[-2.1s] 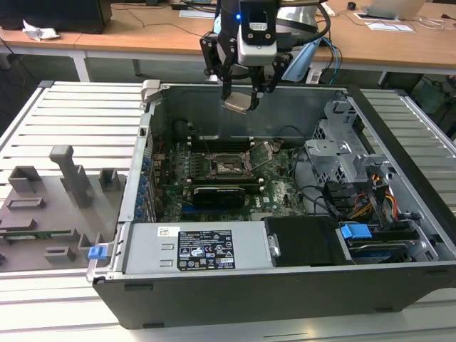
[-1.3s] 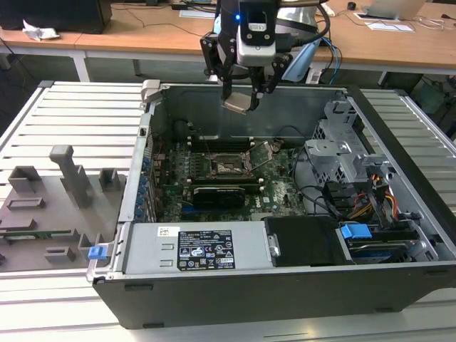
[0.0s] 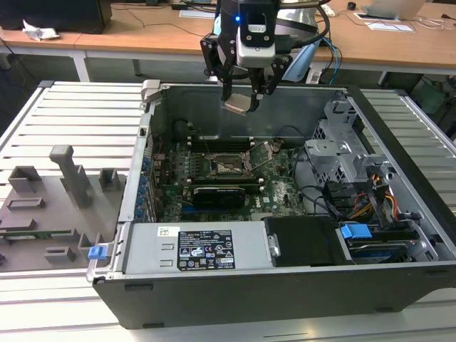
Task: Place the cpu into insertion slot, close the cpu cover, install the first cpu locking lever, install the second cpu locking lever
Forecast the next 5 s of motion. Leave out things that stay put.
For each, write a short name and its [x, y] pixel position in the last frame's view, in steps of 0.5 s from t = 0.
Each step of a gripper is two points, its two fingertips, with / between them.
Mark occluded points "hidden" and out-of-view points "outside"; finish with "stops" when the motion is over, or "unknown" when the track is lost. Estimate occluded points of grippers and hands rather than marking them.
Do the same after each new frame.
gripper: [252, 110]/[228, 102] [252, 110]/[229, 102] [252, 110]/[229, 102] [252, 111]/[229, 102] [252, 111]/[230, 102] [252, 112]/[231, 102] [252, 114]/[232, 103] [252, 115]/[233, 103] [252, 116]/[234, 104] stops

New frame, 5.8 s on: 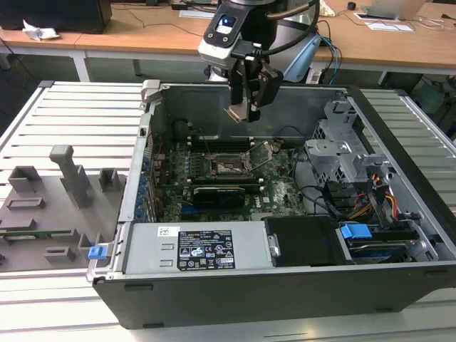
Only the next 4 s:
square silver CPU: [241, 110] [241, 111] [241, 113] [241, 114] [241, 117] [240, 119] [240, 122] [240, 125] [240, 128]
gripper: [251, 121]/[237, 108] [251, 123]/[238, 109] [251, 124]/[239, 109] [250, 125]/[240, 111] [249, 127]/[240, 113] [249, 130]/[240, 115] [249, 131]/[240, 117] [247, 134]/[240, 119] [245, 138]/[241, 123]

